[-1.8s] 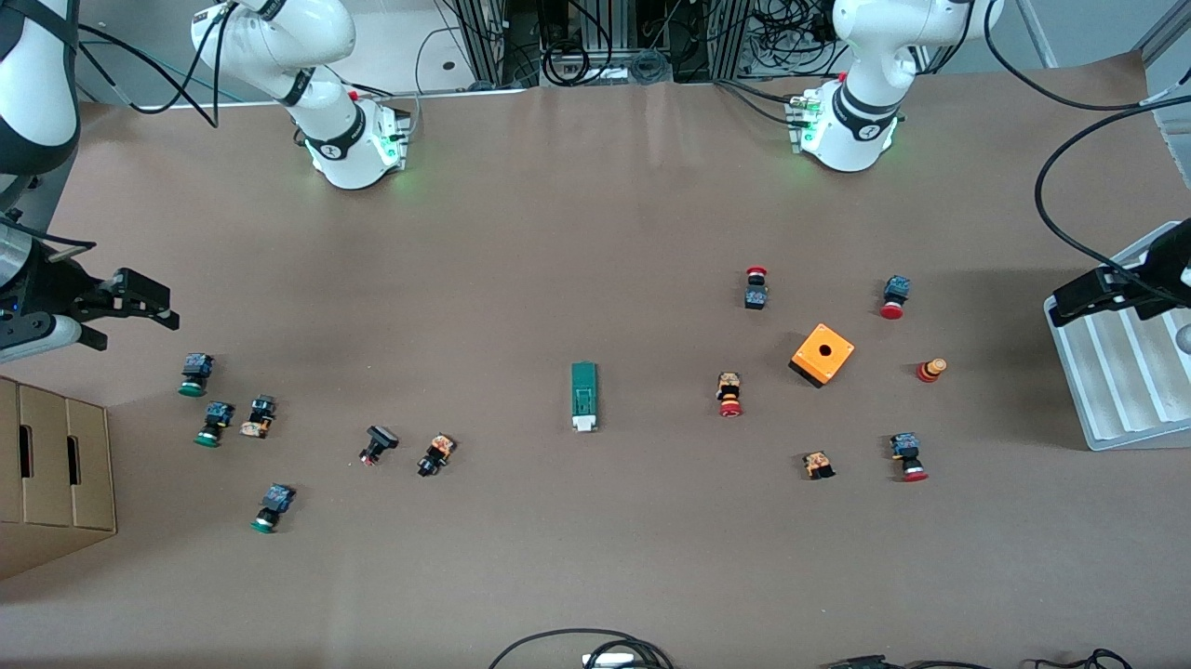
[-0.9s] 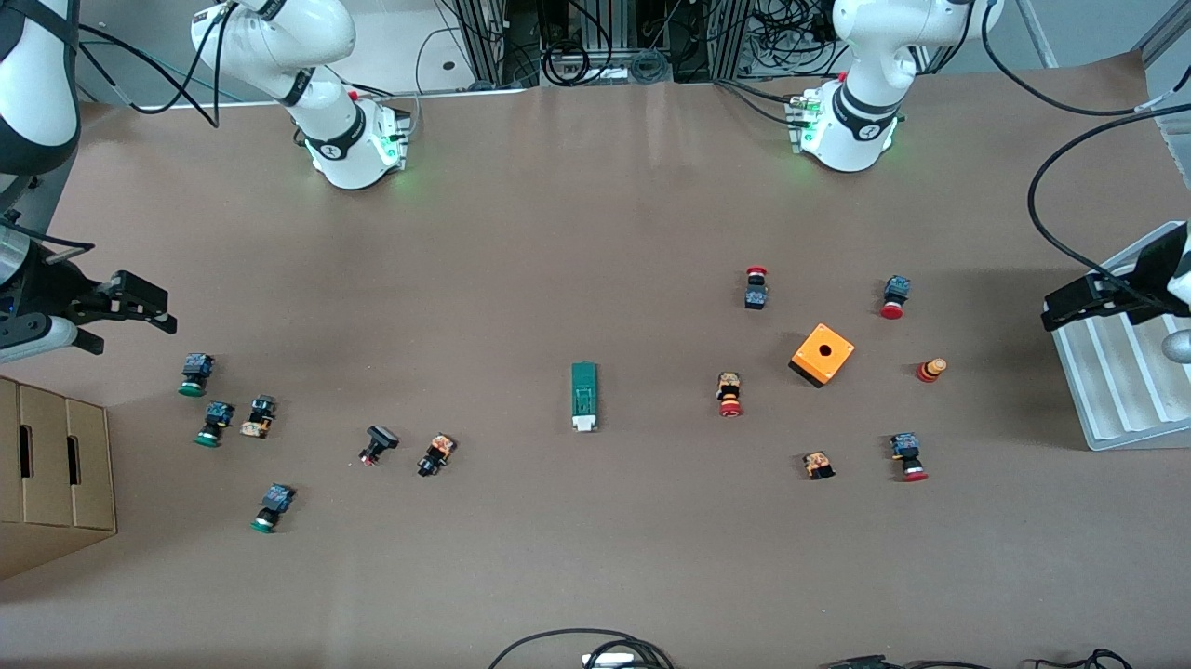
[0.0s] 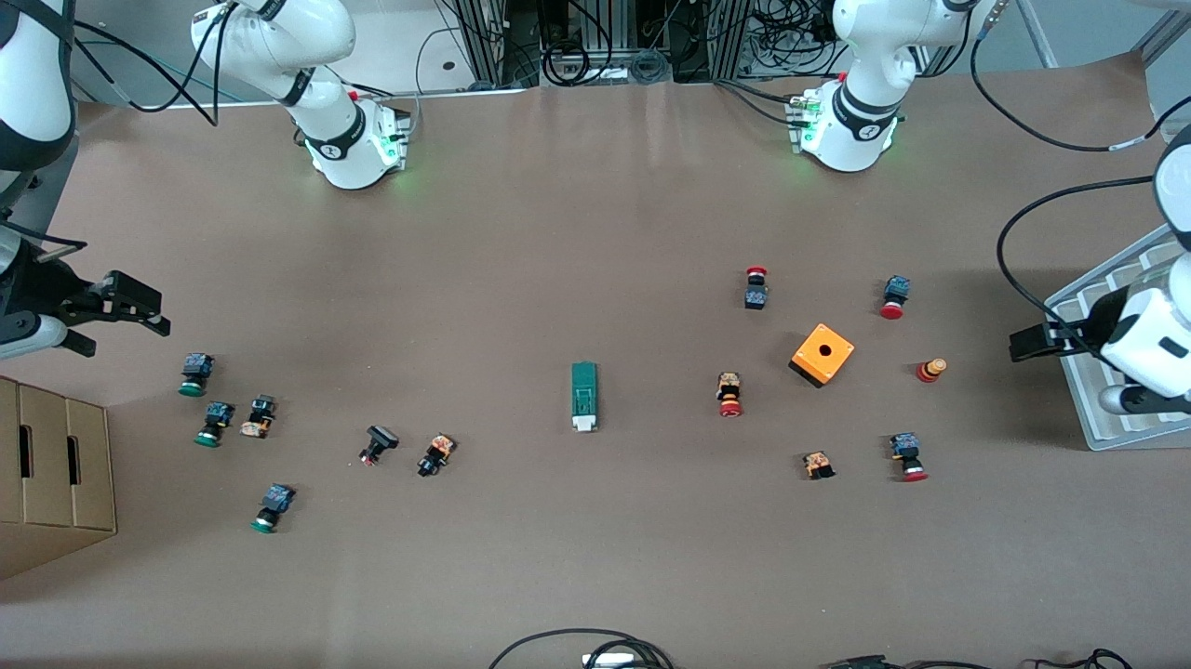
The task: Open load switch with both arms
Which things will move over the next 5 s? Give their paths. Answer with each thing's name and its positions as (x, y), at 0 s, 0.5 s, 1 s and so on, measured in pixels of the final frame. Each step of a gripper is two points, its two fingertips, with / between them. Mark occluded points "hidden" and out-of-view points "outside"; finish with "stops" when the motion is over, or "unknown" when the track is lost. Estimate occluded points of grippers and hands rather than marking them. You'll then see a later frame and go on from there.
robot's left gripper: (1026, 348)/(1101, 341) (977, 358)/(1052, 357) (932, 374)/(1008, 370) (865, 378)/(945, 373) (746, 334)/(820, 326) (653, 323)/(721, 312) (599, 329)/(660, 310) (561, 345)/(618, 332) (544, 350)/(599, 342) (549, 351)/(602, 342) (557, 362)/(608, 355)
robot's right gripper: (102, 351)/(169, 332) (103, 352)/(170, 333) (105, 357)/(171, 332) (109, 354)/(174, 329) (115, 352)/(180, 330) (116, 352)/(181, 330) (122, 351)/(186, 330) (126, 352)/(190, 331) (156, 353)/(219, 337) (231, 359)/(290, 358) (320, 374)/(373, 393)

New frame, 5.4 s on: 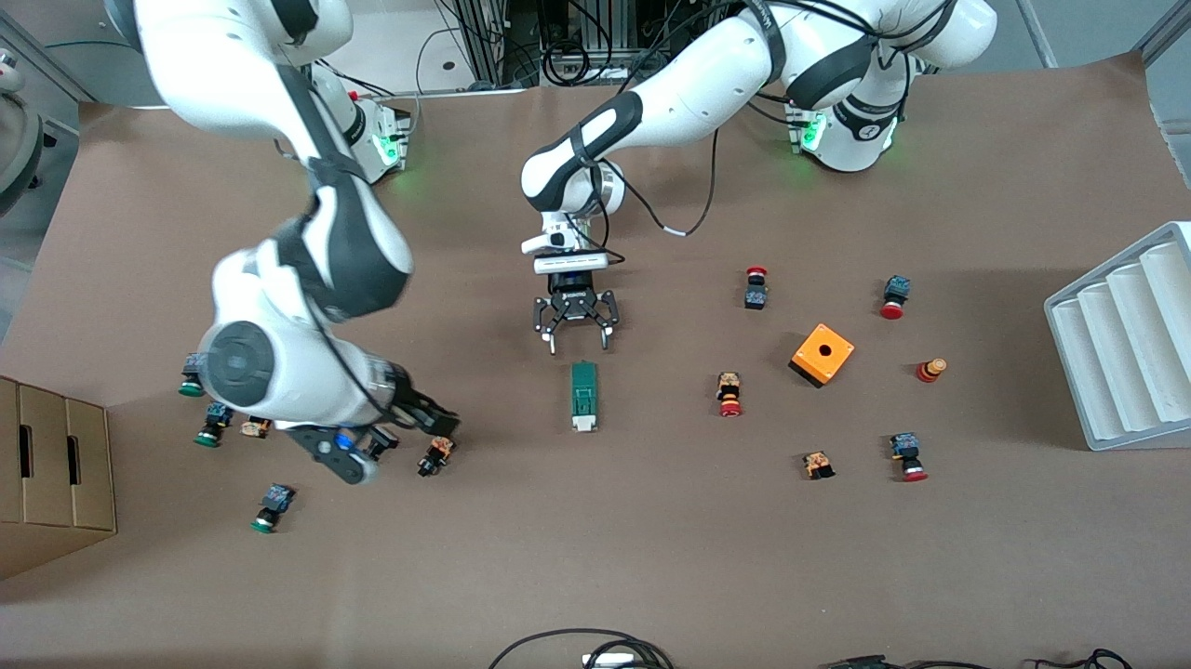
robot's left gripper: (559, 362)/(607, 356) (562, 367)/(609, 360) (562, 375)/(610, 368) (565, 379)/(612, 371) (566, 383)/(613, 375) (566, 386)/(612, 378) (568, 390)/(609, 383) (564, 385)/(603, 379) (566, 386)/(602, 380) stops
robot's right gripper: (406, 385)/(452, 419) (510, 396)/(543, 438) (570, 393)/(588, 439) (587, 398)/(597, 446) (584, 403)/(591, 451) (585, 403)/(591, 452) (585, 408)/(589, 447) (587, 410)/(590, 443) (588, 408)/(591, 440) stops

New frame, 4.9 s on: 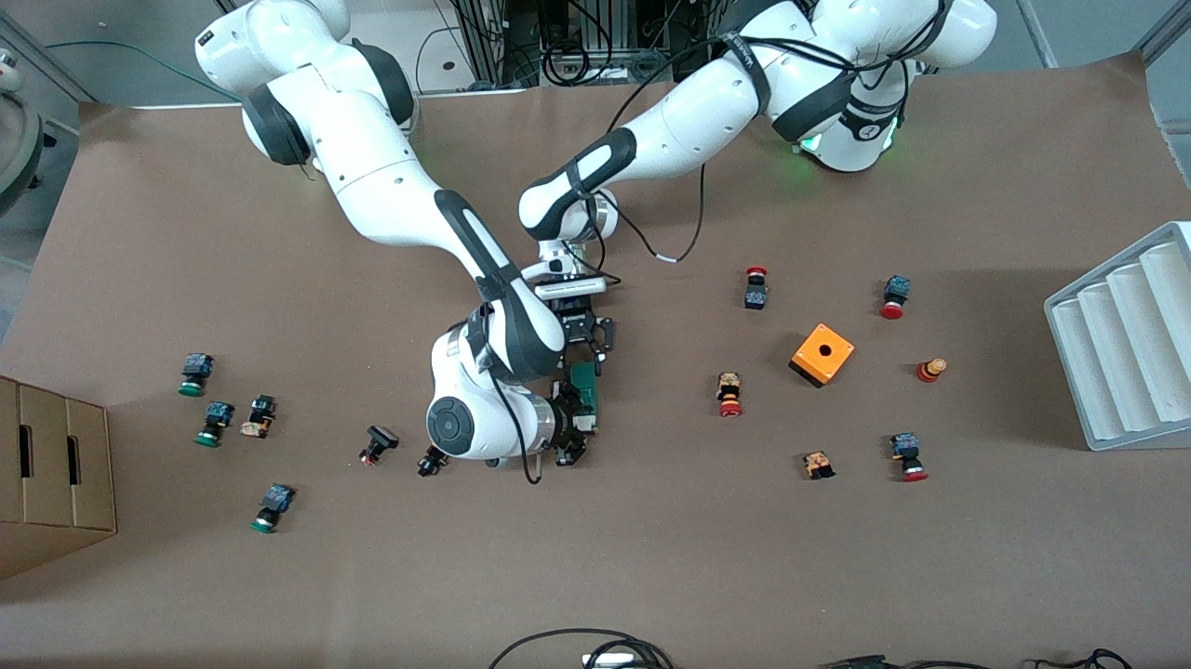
robot's right gripper: (592, 410)/(593, 432) (592, 409)/(593, 431) (591, 408)/(593, 430) (590, 403)/(592, 425) (589, 396)/(592, 418) (586, 389)/(589, 410) stops

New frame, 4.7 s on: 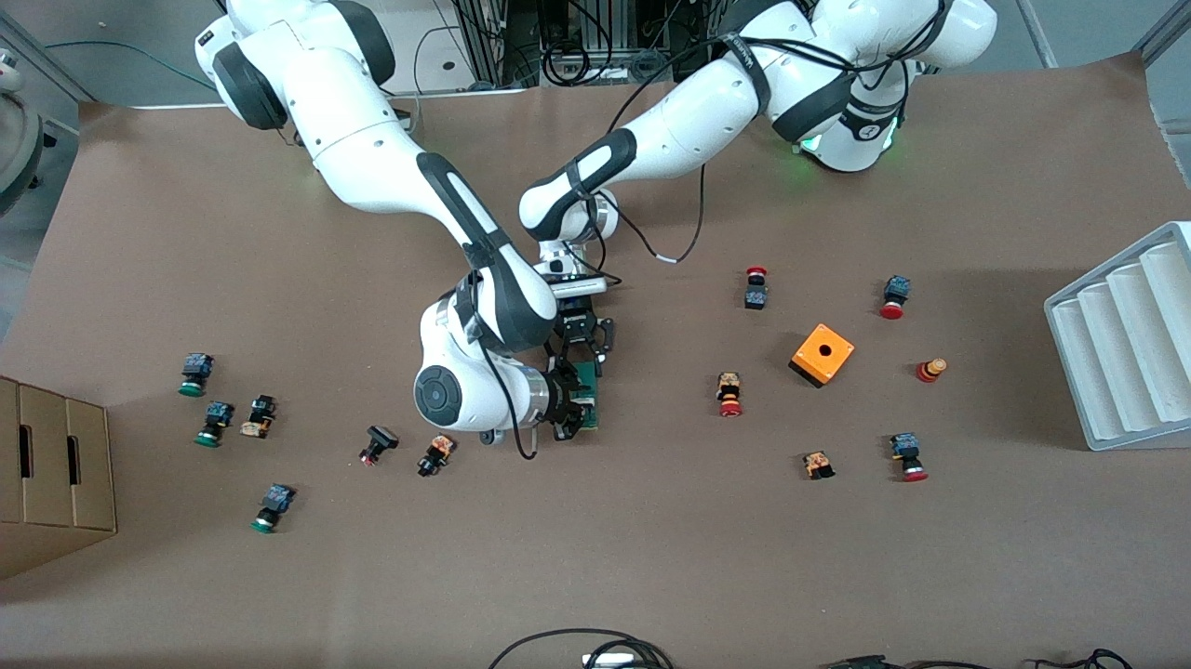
robot's right gripper: (590, 390)/(591, 405) (589, 389)/(591, 405) (588, 389)/(590, 402) (586, 385)/(588, 395) (586, 376)/(588, 385) (585, 372)/(587, 381) (586, 369)/(588, 378) (585, 372)/(587, 381) (586, 372)/(587, 381) (568, 374)/(573, 400) (472, 364)/(499, 410)

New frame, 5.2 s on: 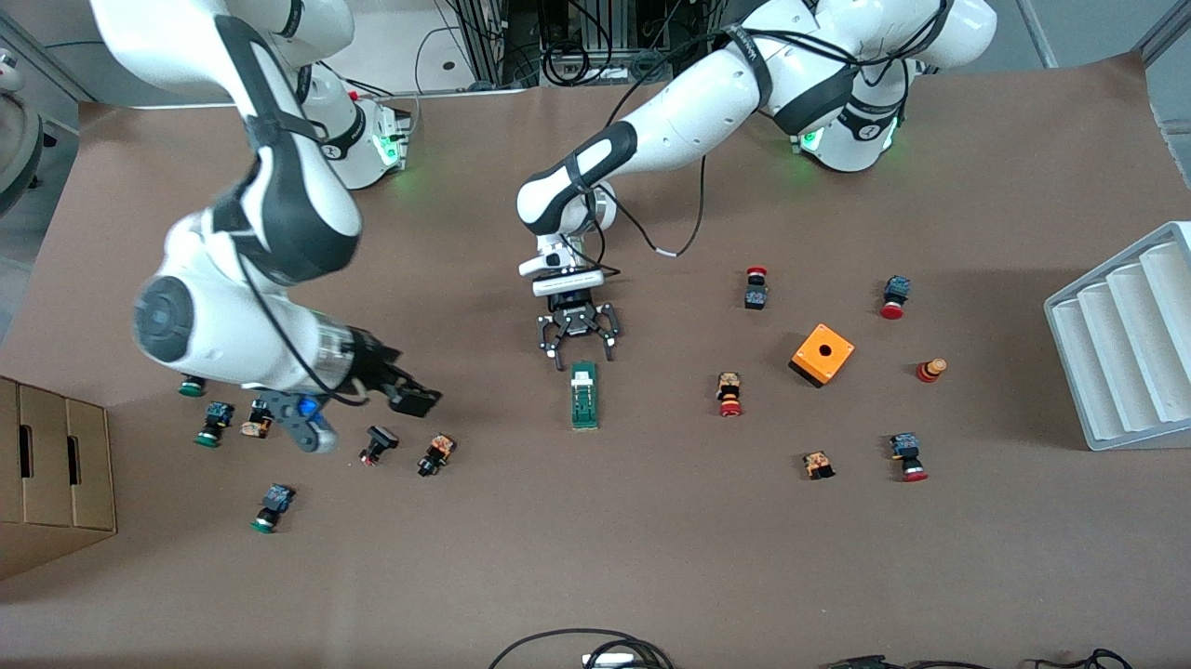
robot's left gripper: (566, 377)/(612, 367) (552, 361)/(600, 351) (539, 342)/(590, 330) (533, 315)/(588, 301) (549, 288)/(610, 275) (571, 286)/(637, 272) (569, 285)/(634, 272) (560, 279)/(626, 268) (598, 285)/(672, 277) (660, 294)/(740, 292) (703, 305)/(785, 306)
robot's right gripper: (405, 360)/(441, 400) (267, 348)/(317, 363) (140, 339)/(201, 330) (122, 337)/(186, 326) (140, 340)/(203, 328) stops

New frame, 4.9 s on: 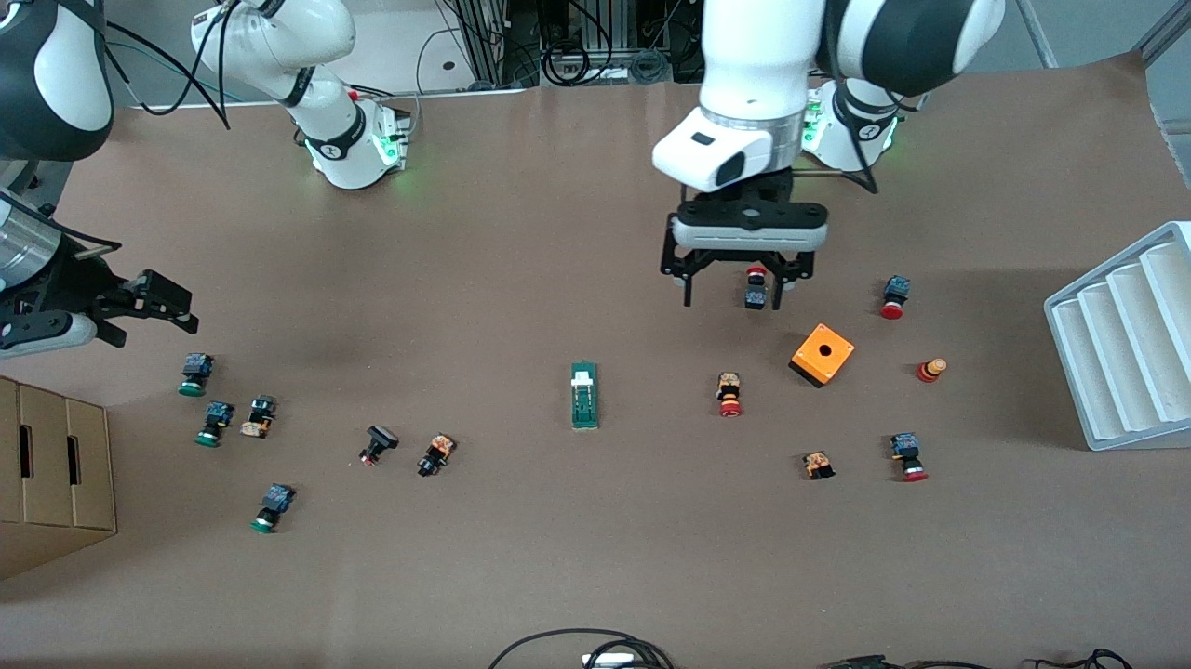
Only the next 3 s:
robot's left gripper: (695, 304)/(777, 304) (768, 313)/(851, 309) (858, 336)/(941, 331) (968, 339)/(1050, 326) (1050, 328)/(1127, 314) (1062, 297)/(1142, 285) (1067, 297)/(1148, 285)

